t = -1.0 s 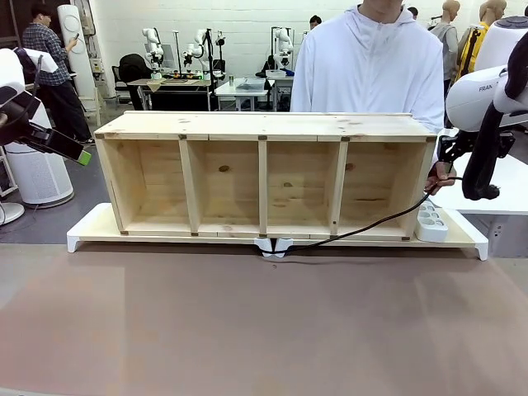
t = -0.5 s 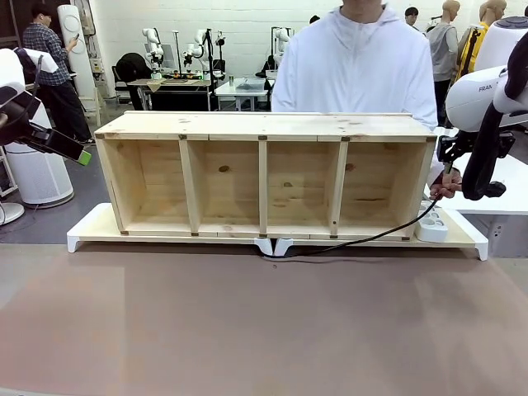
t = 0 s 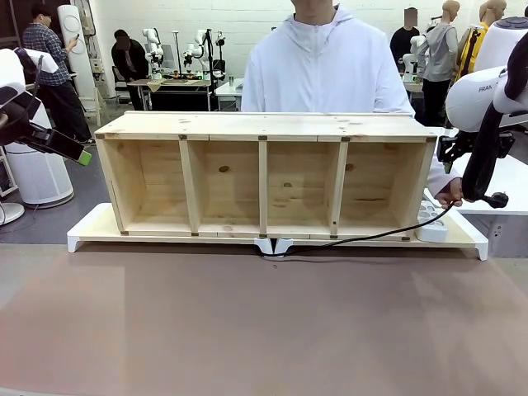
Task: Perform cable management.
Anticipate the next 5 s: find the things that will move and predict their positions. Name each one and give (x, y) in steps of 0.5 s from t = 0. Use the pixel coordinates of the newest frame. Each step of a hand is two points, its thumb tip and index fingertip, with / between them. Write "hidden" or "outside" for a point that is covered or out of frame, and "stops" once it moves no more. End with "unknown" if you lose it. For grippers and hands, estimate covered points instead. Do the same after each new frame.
black power cable with plug: (394, 232) (398, 245) (404, 265) (419, 304) (431, 297) (424, 311) (417, 324) (421, 326) (424, 328) stops
human hand: (458, 197)/(463, 200) (485, 203)/(486, 209) (511, 204)/(509, 212) (522, 187)/(519, 195) (497, 179)/(496, 188) (463, 176)/(464, 186) (430, 173)/(431, 185) (430, 180)/(433, 190) (429, 187)/(434, 195) (429, 194)/(436, 200) (429, 198)/(436, 203)

